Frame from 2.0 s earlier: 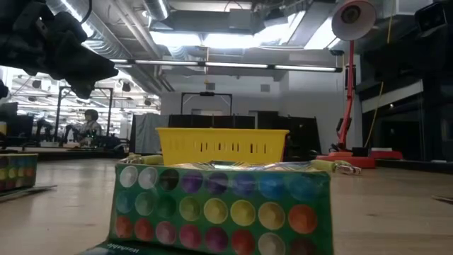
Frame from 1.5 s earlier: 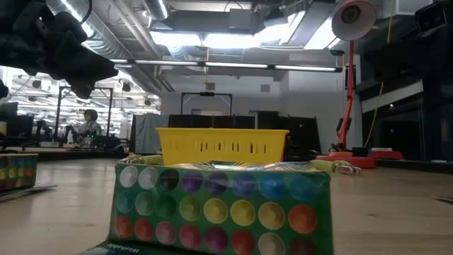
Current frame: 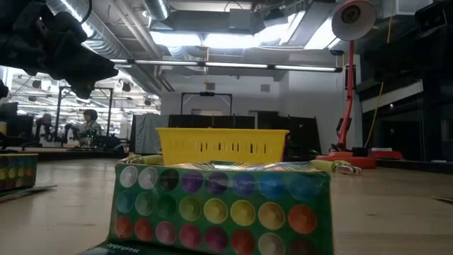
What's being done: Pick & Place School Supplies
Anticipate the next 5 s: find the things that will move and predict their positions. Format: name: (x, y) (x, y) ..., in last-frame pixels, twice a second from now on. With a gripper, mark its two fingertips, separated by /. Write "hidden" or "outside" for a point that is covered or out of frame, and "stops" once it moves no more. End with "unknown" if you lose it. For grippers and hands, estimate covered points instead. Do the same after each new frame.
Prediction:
robot's left gripper: (117, 73)/(114, 68) (117, 73)/(114, 68) (117, 73)/(114, 68) (117, 73)/(114, 68) (117, 73)/(114, 68) (117, 73)/(114, 68) (117, 73)/(114, 68) (117, 51)/(113, 42) outside outside (145, 51)/(142, 46)
robot's right gripper: (380, 52)/(364, 57) (380, 52)/(364, 57) (380, 52)/(364, 57) (380, 52)/(364, 57) (380, 52)/(364, 57) (380, 52)/(364, 57) (380, 52)/(364, 57) (375, 39)/(362, 56) outside outside outside

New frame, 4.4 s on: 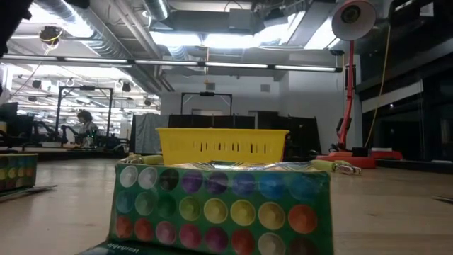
green and yellow crayon box: (222, 204) (222, 204) (222, 204) (222, 204) (222, 204) (223, 204) (228, 204) (250, 205) (276, 199) (303, 194) (289, 154)
robot's left gripper: outside (146, 47)/(142, 43) (134, 46)/(131, 40) (176, 93)/(169, 101) (198, 93)/(178, 127) (194, 138)/(166, 168) (219, 146)/(198, 169) (219, 159)/(195, 182) (236, 163)/(214, 186) (225, 174)/(225, 174) (231, 116)/(231, 116)

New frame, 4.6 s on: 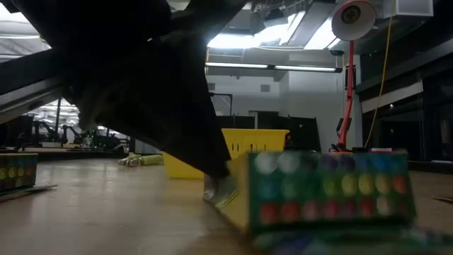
green and yellow crayon box: (309, 193) (284, 144) (260, 96) (235, 85) (216, 122) (226, 127) hidden hidden hidden hidden hidden
robot's left gripper: (225, 169)/(224, 169) (238, 88)/(238, 89) (247, 40)/(247, 41) (232, 85)/(232, 85) (202, 119)/(202, 119) (210, 134)/(210, 134) (213, 132)/(213, 135) (187, 103)/(186, 97) (103, 124)/(94, 121) (58, 125)/(46, 119) (10, 153)/outside

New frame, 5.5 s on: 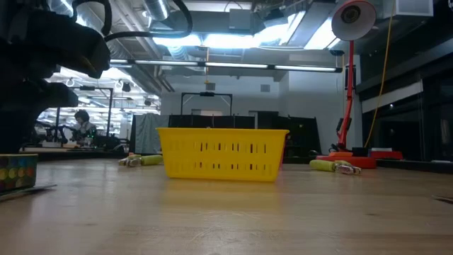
green and yellow crayon box: (11, 173) (13, 174) (13, 174) (13, 174) (10, 175) (4, 175) (1, 176) (1, 176) (7, 176) (18, 176) (28, 176)
robot's left gripper: (4, 166)/outside outside (6, 157)/(6, 157) (54, 133)/(48, 131) (30, 147)/(13, 142) outside (47, 163)/(46, 163) outside outside outside (40, 171)/(40, 171)

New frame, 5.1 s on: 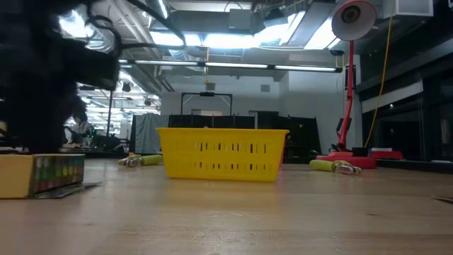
green and yellow crayon box: (30, 176) (30, 176) (29, 175) (21, 174) (23, 174) (35, 177) (47, 179) (61, 184) (82, 187) (132, 188) (172, 189)
robot's left gripper: (57, 169)/(57, 169) (36, 154)/(36, 154) outside outside outside outside (29, 178)/(29, 178) (23, 188)/(22, 188) outside (103, 192)/(103, 192) (116, 139)/(116, 139)

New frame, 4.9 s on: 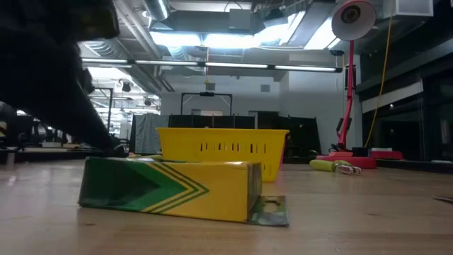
green and yellow crayon box: (172, 189) (172, 189) (171, 186) (172, 182) (167, 181) (153, 170) (147, 168) (143, 171) (140, 177) (135, 172) (132, 161)
robot's left gripper: (112, 149)/(112, 149) (143, 119)/(143, 119) (151, 169)/(151, 169) (145, 153)/(145, 153) (133, 159)/(133, 159) (114, 164)/(114, 164) (112, 166)/(112, 166) (107, 161)/(107, 161) (109, 164)/(109, 164) (100, 170)/(100, 170) (95, 172)/(95, 172)
robot's right gripper: outside outside outside/(412, 5) outside outside outside (381, 94)/(334, 107) (302, 165)/(275, 136) (267, 179)/(244, 145) (266, 181)/(242, 147) (253, 169)/(233, 136)

